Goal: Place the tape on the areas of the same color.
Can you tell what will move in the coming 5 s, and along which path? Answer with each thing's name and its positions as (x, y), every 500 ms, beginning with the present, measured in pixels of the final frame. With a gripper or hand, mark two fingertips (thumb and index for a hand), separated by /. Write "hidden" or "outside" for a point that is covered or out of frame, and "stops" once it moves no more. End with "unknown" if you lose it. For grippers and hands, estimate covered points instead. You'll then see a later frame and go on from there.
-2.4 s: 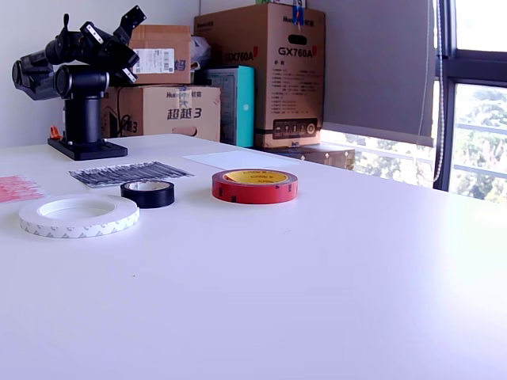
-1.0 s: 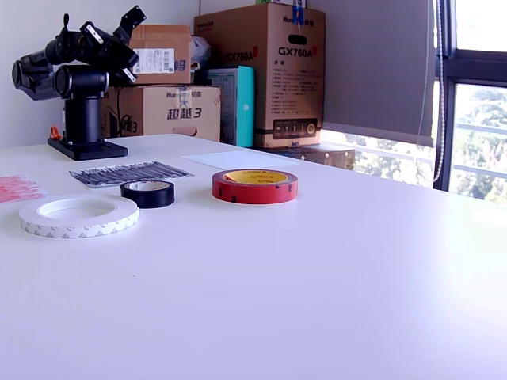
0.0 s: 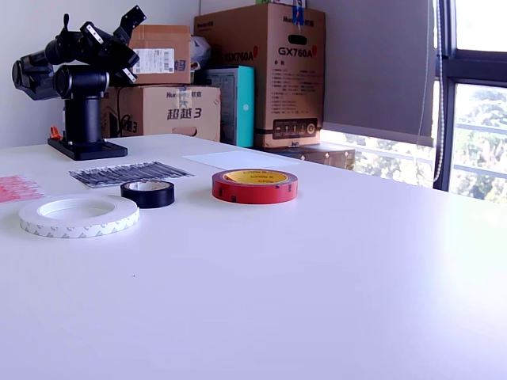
hand with watch on the right: outside outside outside outside outside outside outside outside (5, 134)/(16, 138) (21, 90)/(36, 97) (47, 63)/(57, 69)

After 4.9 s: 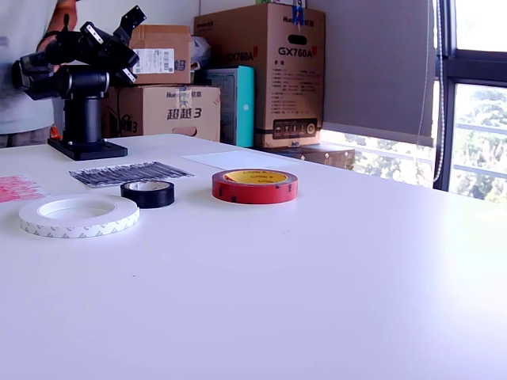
black robot gripper: (132, 82)/(135, 81) (132, 82)/(135, 81) (132, 61)/(136, 59) outside outside outside (185, 8)/(189, 7) (192, 44)/(198, 40) (191, 74)/(198, 71) (189, 112)/(197, 110) (200, 124)/(214, 121)
hand with bracelet on the left: outside outside outside outside outside (78, 121)/(72, 131) (71, 124)/(66, 135) outside (125, 85)/(119, 89) outside outside
hand with watch on the right: (41, 68)/(52, 74) (72, 41)/(78, 48) (98, 8)/(93, 15) outside outside outside outside outside outside (301, 140)/(310, 153) (347, 159)/(356, 173)

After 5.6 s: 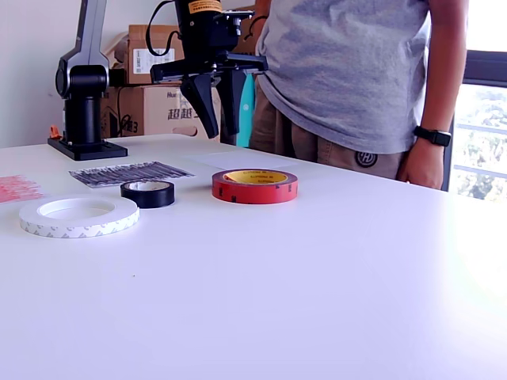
red tape roll: (254, 186) (254, 186) (254, 186) (254, 186) (254, 186) (249, 182) (251, 140) (185, 99) (84, 108) (17, 127) hidden
black tape roll: (147, 194) (147, 194) (147, 194) (147, 194) (147, 194) (147, 194) (147, 194) (147, 194) (157, 194) (174, 194) (174, 194)
black robot gripper: (213, 138)/(234, 134) (203, 155)/(235, 150) (200, 167)/(235, 162) (199, 178)/(234, 174) (199, 190)/(233, 184) (202, 191)/(225, 186) (210, 150)/(225, 146) (147, 109)/(162, 106) (45, 115)/(61, 113) outside outside
hand with bracelet on the left: outside (151, 70)/(137, 72) (132, 73)/(124, 68) (109, 78)/(108, 64) (106, 82)/(104, 62) (110, 86)/(105, 65) (139, 115)/(134, 104) (216, 134)/(206, 131) outside (247, 145)/(219, 142) (251, 146)/(210, 142)
hand with watch on the right: (402, 181)/(412, 196) (404, 181)/(415, 198) (387, 170)/(396, 186) (365, 155)/(372, 171) (350, 147)/(356, 163) (359, 148)/(362, 161) (394, 166)/(400, 177) (307, 159)/(310, 171) (257, 178)/(195, 182) (298, 176)/(252, 176) (323, 171)/(314, 174)

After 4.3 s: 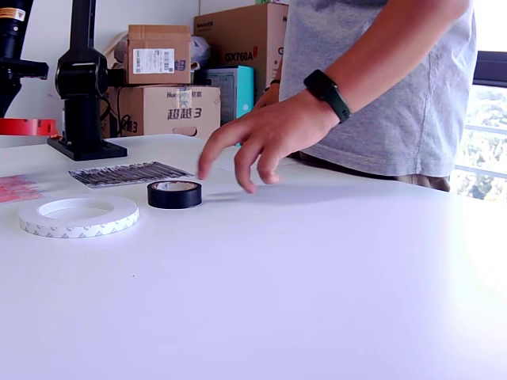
red tape roll: (17, 127) hidden (3, 176) (2, 181) (2, 185) (2, 185) (2, 185) (1, 169) (70, 149) (130, 158) (130, 164)
black robot gripper: outside outside outside outside outside (1, 126)/(5, 127) (5, 72)/(31, 76) (8, 40)/(46, 45) outside outside outside
hand with bracelet on the left: (246, 144)/(224, 141) (248, 146)/(211, 142) (257, 147)/(209, 142) stops
hand with watch on the right: (274, 180)/(201, 178) (335, 171)/(327, 173) (306, 171)/(295, 174) (219, 149)/(190, 158) (132, 138)/(89, 151) (58, 164)/(19, 174) (34, 171)/(7, 175) (22, 166)/(3, 162) (102, 149)/(81, 144) (169, 153)/(146, 151) (169, 159)/(145, 157)

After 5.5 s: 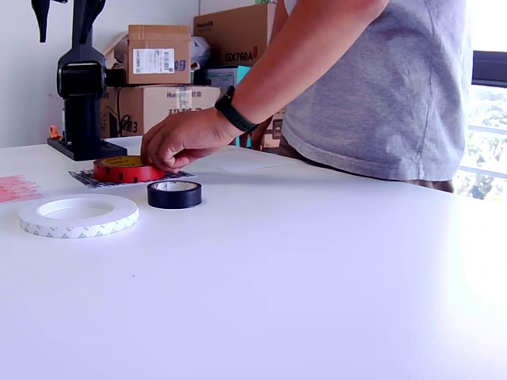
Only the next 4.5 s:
black robot gripper: (43, 42)/(82, 44) (45, 90)/(88, 90) (102, 143)/(143, 141) (130, 166)/(169, 162) (130, 146)/(164, 144) (103, 126)/(132, 128) (78, 131)/(104, 135) (76, 152)/(104, 154) (78, 160)/(105, 161) (78, 161)/(105, 163)
hand with watch on the right: (169, 165)/(145, 162) (319, 165)/(309, 169) (323, 170)/(313, 173) stops

